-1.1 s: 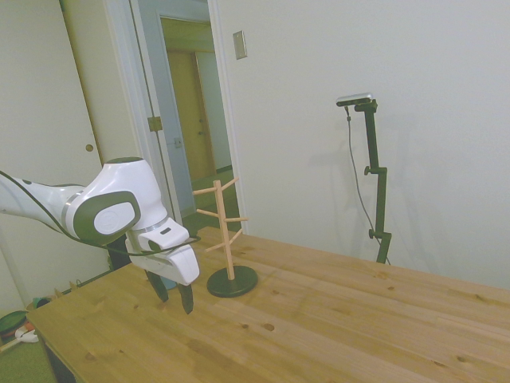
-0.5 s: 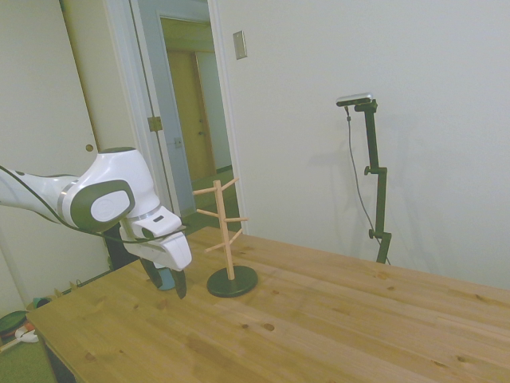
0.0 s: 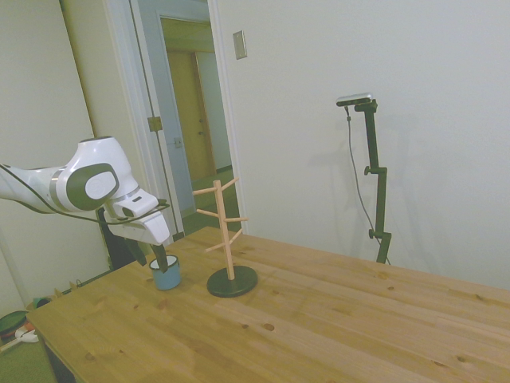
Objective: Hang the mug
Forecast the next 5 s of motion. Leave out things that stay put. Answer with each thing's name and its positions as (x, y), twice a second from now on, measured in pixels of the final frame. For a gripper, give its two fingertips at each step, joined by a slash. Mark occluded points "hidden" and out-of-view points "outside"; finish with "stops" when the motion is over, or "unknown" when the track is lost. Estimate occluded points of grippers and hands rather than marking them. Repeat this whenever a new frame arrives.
blue mug: (166, 273) (166, 273) (166, 273) (166, 273) (166, 273) (166, 273) (166, 273) (169, 270) (171, 259) (175, 244) (179, 230)
gripper: (165, 269)/(145, 263) (164, 254)/(147, 250) (162, 252)/(146, 248) (163, 263)/(148, 260) (164, 265)/(149, 262) (167, 264)/(155, 262) (165, 267)/(159, 266) (162, 267)/(162, 267) (164, 253)/(164, 253) (167, 235)/(167, 235) (172, 220)/(172, 220)

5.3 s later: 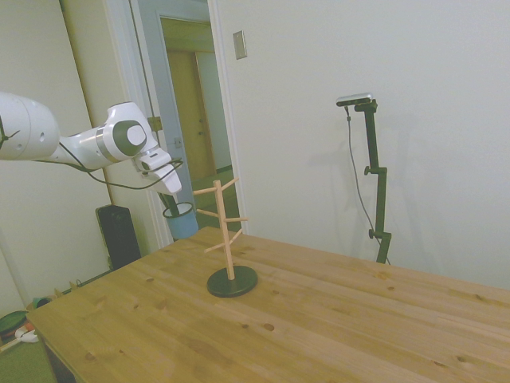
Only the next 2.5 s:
blue mug: (181, 221) (185, 222) (189, 223) (193, 223) (204, 229) (208, 232)
gripper: (177, 216)/(177, 216) (182, 213)/(182, 213) (186, 214)/(186, 214) (189, 218)/(189, 218) (190, 218)/(189, 217) (184, 222)/(179, 220)

